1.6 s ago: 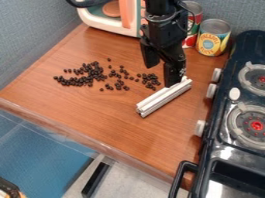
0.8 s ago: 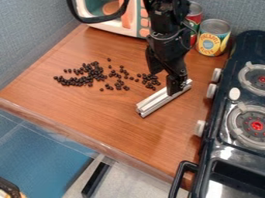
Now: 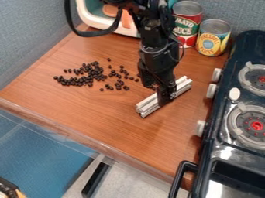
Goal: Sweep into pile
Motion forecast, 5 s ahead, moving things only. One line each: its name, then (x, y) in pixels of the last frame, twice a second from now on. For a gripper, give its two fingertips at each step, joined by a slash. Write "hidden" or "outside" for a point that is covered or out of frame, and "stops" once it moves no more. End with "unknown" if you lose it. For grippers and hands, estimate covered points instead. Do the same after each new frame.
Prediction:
silver aluminum bar: (164, 97) (163, 96) (164, 88) (156, 71) (111, 53) (78, 46) (62, 47) (59, 55) (59, 63) (54, 65) (50, 67)
black robot gripper: (148, 86)/(165, 104) (146, 93)/(158, 106) (146, 91)/(155, 100) (138, 74)/(148, 82) (94, 57)/(103, 64) (60, 50)/(70, 57) (46, 51)/(56, 58) (44, 59)/(54, 66) (44, 67)/(54, 74) (39, 69)/(49, 76) (35, 71)/(46, 78)

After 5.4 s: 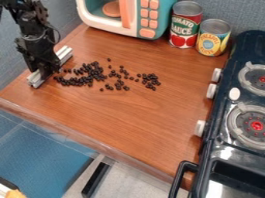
silver aluminum bar: (50, 67) (63, 70) (86, 73) (104, 77) (119, 82) (133, 85) (144, 84) (133, 46) (104, 28) (89, 52) (99, 60)
black beans: (105, 77) (107, 78) (114, 79) (123, 83) (133, 88) (144, 92) (152, 94) (155, 95) stops
black robot gripper: (35, 72)/(46, 78) (48, 75)/(59, 82) (72, 78)/(83, 84) (90, 83)/(102, 89) (105, 89)/(117, 95) (119, 92)/(131, 97) (130, 91)/(143, 97) (119, 54)/(131, 59) (88, 33)/(100, 40) (75, 55)/(86, 60) (85, 63)/(96, 69)

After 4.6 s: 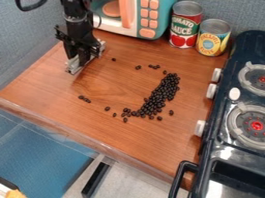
silver aluminum bar: (86, 57) (102, 61) (119, 65) (138, 68) (148, 65) (145, 51) (101, 34) (67, 63) (62, 83) (63, 91) (76, 94)
black robot gripper: (72, 59)/(84, 64) (88, 64)/(99, 70) (105, 68)/(115, 75) (124, 72)/(133, 79) (132, 69)/(142, 77) (128, 56)/(139, 63) (84, 40)/(94, 47) (49, 66)/(59, 74) (44, 86)/(53, 95) (46, 95)/(56, 104) (60, 99)/(71, 107)

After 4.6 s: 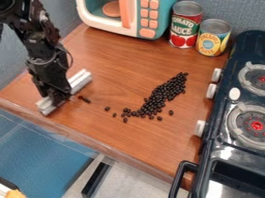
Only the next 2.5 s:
silver aluminum bar: (64, 92) (79, 95) (95, 97) (110, 99) (123, 103) (132, 105)
black robot gripper: (46, 97)/(57, 105) (63, 100)/(74, 108) (79, 103)/(91, 110) (96, 107)/(108, 113) (109, 112)/(123, 117) (119, 116)/(134, 120)

